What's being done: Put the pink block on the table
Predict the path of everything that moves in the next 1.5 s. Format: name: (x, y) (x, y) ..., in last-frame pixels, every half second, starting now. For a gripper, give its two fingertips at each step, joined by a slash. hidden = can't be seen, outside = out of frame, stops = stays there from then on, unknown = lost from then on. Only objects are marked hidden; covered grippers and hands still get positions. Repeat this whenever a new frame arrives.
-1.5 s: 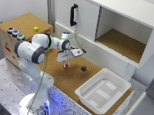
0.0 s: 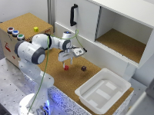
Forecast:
gripper: (71, 61)/(65, 64) (72, 60)/(65, 63) (74, 62)/(65, 62) (80, 64)/(71, 63)

